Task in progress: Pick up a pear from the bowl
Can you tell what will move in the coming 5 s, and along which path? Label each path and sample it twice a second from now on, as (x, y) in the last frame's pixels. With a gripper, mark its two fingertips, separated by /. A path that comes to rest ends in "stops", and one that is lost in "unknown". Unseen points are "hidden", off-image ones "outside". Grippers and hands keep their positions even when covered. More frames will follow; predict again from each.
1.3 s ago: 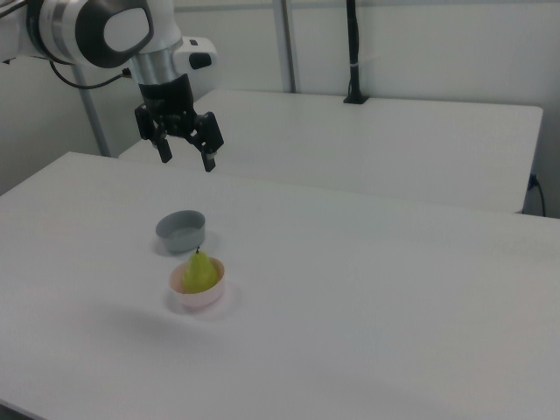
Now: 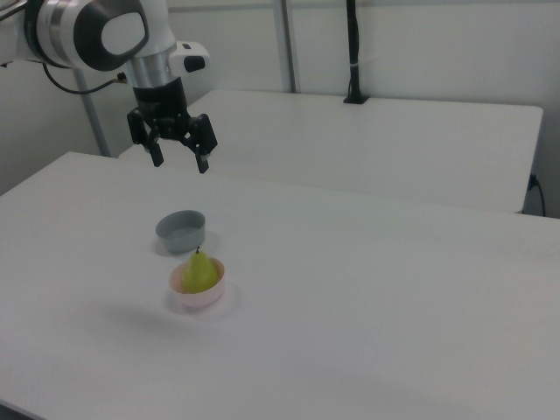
green pear: (200, 273) (200, 273) (200, 273) (200, 273) (200, 273) (199, 269) (198, 263) (196, 257) (225, 249) (261, 243) (295, 274)
gripper: (204, 169)/(163, 164) (203, 185)/(159, 188) (217, 219)/(173, 224) (218, 240)/(176, 243) (212, 257)/(172, 260) (213, 266)/(186, 268) (212, 266)/(187, 267) (210, 258)/(185, 259) (218, 221)/(193, 222) (277, 238)/(251, 236) (331, 279)/(305, 275)

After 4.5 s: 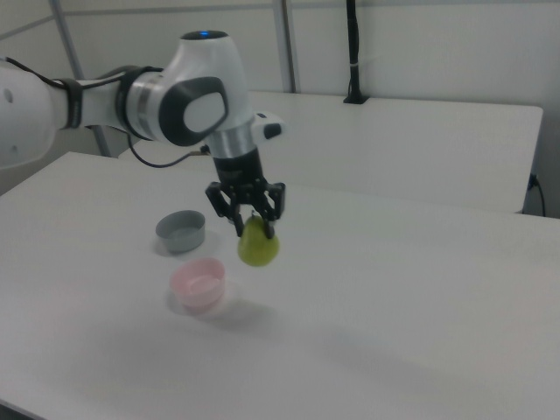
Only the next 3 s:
green pear: (258, 241) (292, 271) (325, 301) stops
gripper: (271, 234)/(244, 233) (328, 276)/(302, 272) (340, 297)/(314, 292) (350, 288)/(310, 281) (296, 221)/(255, 214) (205, 177)/(167, 172) (198, 167)/(160, 157)

